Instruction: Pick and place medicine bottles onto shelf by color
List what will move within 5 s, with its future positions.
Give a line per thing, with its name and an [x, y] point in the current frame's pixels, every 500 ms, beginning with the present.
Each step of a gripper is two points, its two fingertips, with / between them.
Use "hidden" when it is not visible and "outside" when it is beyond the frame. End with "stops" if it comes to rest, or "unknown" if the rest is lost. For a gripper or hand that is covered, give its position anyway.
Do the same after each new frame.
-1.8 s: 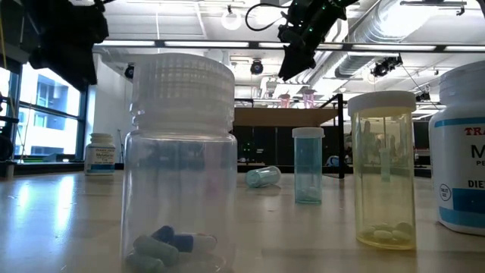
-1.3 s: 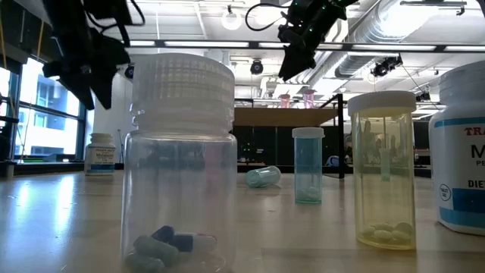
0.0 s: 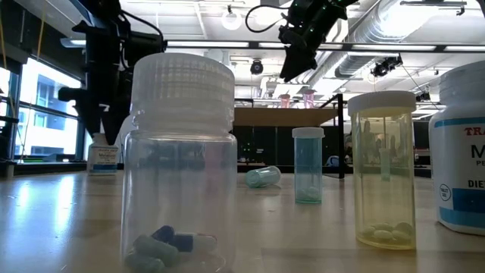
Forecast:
white melatonin bottle with blue label: [102, 154] [109, 120] [116, 86] [146, 40] [181, 46] hidden hidden hidden hidden hidden hidden
robot's left gripper: [96, 139]/[109, 143] [96, 131]/[107, 134] [99, 84]/[109, 86] [135, 26]/[144, 24] [179, 36]/[183, 33] [186, 62]/[189, 61] [180, 80]/[183, 78] [181, 81]/[183, 79] [180, 80]/[182, 78] [172, 57]/[177, 52] [164, 49]/[168, 40]
robot's right gripper: [281, 78]/[285, 82] [281, 78]/[285, 82] [281, 78]/[285, 82] [281, 78]/[285, 82] [282, 79]/[285, 82] [282, 79]/[286, 83] [282, 79]/[286, 83] [282, 79]/[286, 83] [284, 69]/[288, 74] [284, 62]/[288, 68] [285, 56]/[288, 65]

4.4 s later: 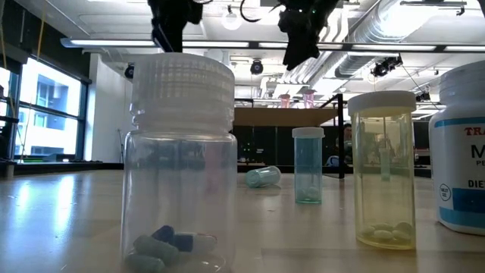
white melatonin bottle with blue label: [473, 148] [473, 148] [473, 148] [473, 148] [473, 148] [473, 148] [473, 148] [470, 148] [466, 147] [452, 110] [378, 55]
robot's left gripper: [174, 62]/[178, 58] [167, 48]/[171, 39] [152, 52]/[154, 38] [142, 47]/[139, 27] [135, 35]/[128, 10] [130, 31]/[121, 3] [132, 31]/[123, 5] [131, 31]/[122, 5] [131, 31]/[122, 5] [132, 31]/[122, 6] [133, 27]/[123, 2]
robot's right gripper: [284, 65]/[287, 70] [285, 55]/[287, 64] [284, 51]/[288, 62] [320, 39]/[324, 55] outside/[386, 28] outside/[442, 41] outside/[457, 81] outside/[462, 114] outside/[474, 113] [472, 63]/[444, 85] [389, 14]/[381, 38]

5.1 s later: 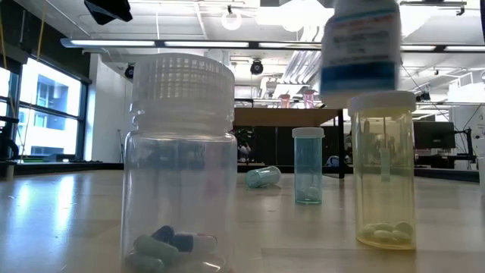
white melatonin bottle with blue label: [361, 44] [271, 18] [253, 24] [260, 48] [267, 67] [273, 78] [277, 86] [279, 92] stops
robot's left gripper: [134, 24]/outside [142, 22]/[136, 1] [141, 39]/[139, 26] [146, 49]/[148, 39] [143, 56]/[149, 48] stops
robot's right gripper: [371, 5]/[365, 30] outside/[286, 6] [261, 6]/[264, 16] [263, 40]/[264, 43] [272, 57]/[272, 59] [281, 70]/[279, 73] [281, 76]/[278, 80] [284, 81]/[281, 85] [282, 82]/[279, 86] [282, 83]/[278, 86] [283, 75]/[280, 78]

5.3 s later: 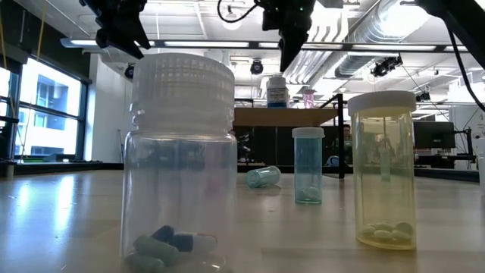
robot's right gripper: [284, 68]/[282, 72] [281, 38]/[283, 47] [284, 22]/[287, 31] [282, 13]/[286, 21] [308, 40]/[312, 46] [364, 49]/[369, 60] [425, 86]/[427, 95] [462, 107]/[474, 117] [476, 108]/[483, 119] outside outside

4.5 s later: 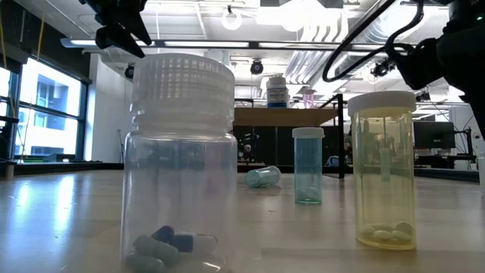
small plain white bottle: [483, 165] [483, 164] [417, 104] [325, 61] [314, 54] [310, 53] [304, 52] [285, 39] [272, 38] [260, 41] [251, 41]
robot's left gripper: [143, 57]/[150, 46] [143, 56]/[150, 46] [144, 56]/[150, 46] [144, 56]/[149, 46] [149, 53]/[153, 44] [169, 32]/[175, 23] [177, 42]/[185, 34] [208, 44]/[215, 34] [233, 46]/[239, 34] [247, 49]/[252, 38] [247, 50]/[253, 38]
robot's right gripper: outside outside [409, 90]/[419, 99] [323, 51]/[332, 60] [309, 45]/[315, 50] [315, 43]/[321, 47] [306, 44]/[311, 47] [290, 35]/[292, 40] [274, 25]/[274, 33] [265, 39]/[264, 47] [257, 31]/[256, 39]

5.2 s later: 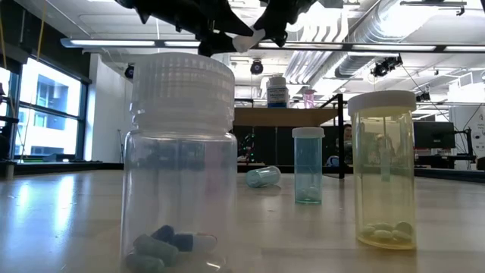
small plain white bottle: [249, 40] [248, 39] [246, 41] [243, 38] [242, 35] [241, 35] [241, 36] [240, 37] [249, 47] [276, 69] [303, 85]
robot's left gripper: [247, 50]/[252, 38] [249, 47]/[251, 40] [246, 51]/[250, 44] [240, 44]/[246, 41] [240, 40]/[245, 38] [238, 41]/[244, 39] [238, 41]/[244, 39] [238, 42]/[244, 40] [232, 43]/[243, 38] [225, 42]/[237, 38] [225, 46]/[236, 42]
robot's right gripper: [255, 30]/[254, 38] [255, 29]/[253, 38] [252, 22]/[252, 35] [250, 18]/[256, 33] [245, 13]/[251, 29] [241, 28]/[248, 43] [239, 30]/[245, 41] [240, 31]/[244, 40] [248, 44]/[252, 50] [275, 67]/[280, 70] [301, 86]/[306, 88]

